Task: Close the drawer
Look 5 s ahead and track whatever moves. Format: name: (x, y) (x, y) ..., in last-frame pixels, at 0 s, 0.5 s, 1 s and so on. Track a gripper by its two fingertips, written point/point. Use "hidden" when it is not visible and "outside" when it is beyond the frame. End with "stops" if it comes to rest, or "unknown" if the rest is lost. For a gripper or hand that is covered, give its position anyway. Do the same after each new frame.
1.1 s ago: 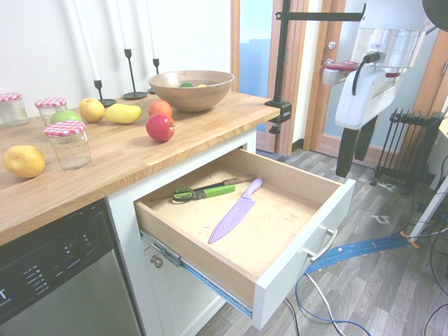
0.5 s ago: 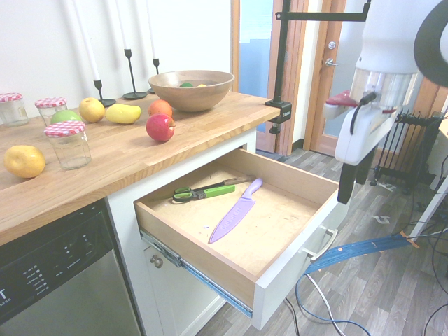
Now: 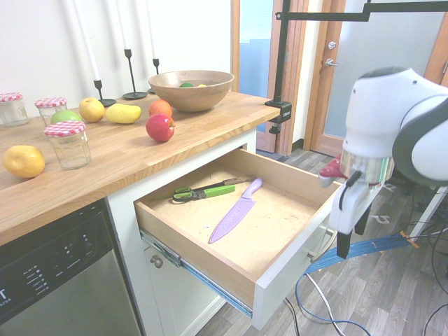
white wooden drawer: (246, 225) (246, 225) (246, 225) (246, 225) (246, 225) (244, 224) (235, 219) (223, 212) (213, 207) (207, 202) (200, 198)
robot gripper: (342, 257)/(358, 234) (337, 282)/(356, 259) (330, 283)/(347, 262) (331, 279)/(343, 267) (334, 275)/(338, 271) (325, 267)/(328, 265) (308, 257)/(311, 255) (286, 244)/(289, 242) (266, 232)/(269, 230) (250, 221)/(252, 219) (233, 210)/(236, 208)

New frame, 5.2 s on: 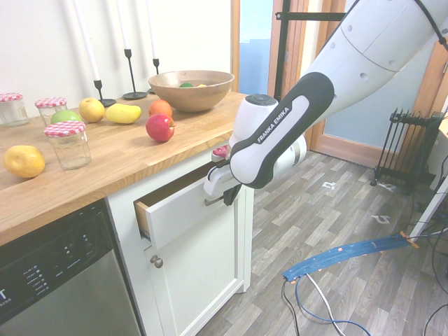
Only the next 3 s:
robot gripper: (227, 205)/(230, 204) (222, 202)/(224, 200) (216, 196)/(219, 194) (212, 191)/(215, 190) (224, 194)/(227, 193) (262, 196)/(265, 195) (290, 194)/(293, 192)

